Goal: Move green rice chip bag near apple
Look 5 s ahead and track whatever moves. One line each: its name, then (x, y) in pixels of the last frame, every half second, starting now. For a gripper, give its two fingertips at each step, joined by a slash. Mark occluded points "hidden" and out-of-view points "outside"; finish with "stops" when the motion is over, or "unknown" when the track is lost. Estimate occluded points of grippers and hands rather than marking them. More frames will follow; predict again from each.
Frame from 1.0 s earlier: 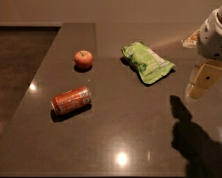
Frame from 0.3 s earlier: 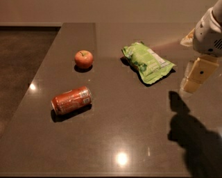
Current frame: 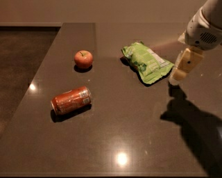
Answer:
green rice chip bag: (147, 63) (147, 63) (147, 63) (147, 63) (145, 62) (142, 61) (138, 59) (131, 57) (126, 56) (123, 58) (120, 59)
robot gripper: (173, 83)/(179, 41) (162, 73)/(174, 44) (152, 65)/(165, 46) (144, 63)/(157, 47) (139, 62)/(150, 50) (136, 61)/(143, 53) (133, 60)/(137, 56) (127, 57)/(130, 53) (123, 58)/(126, 53) (120, 60)/(123, 55) (118, 60)/(121, 56)

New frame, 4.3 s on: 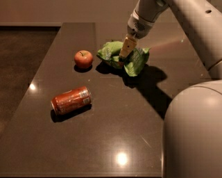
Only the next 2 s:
green rice chip bag: (123, 58) (121, 59) (118, 59) (117, 60) (118, 62)
robot gripper: (121, 59)/(124, 55) (119, 60)/(121, 56) (116, 61)/(119, 56) (114, 62)/(117, 55) (113, 64)/(117, 50)

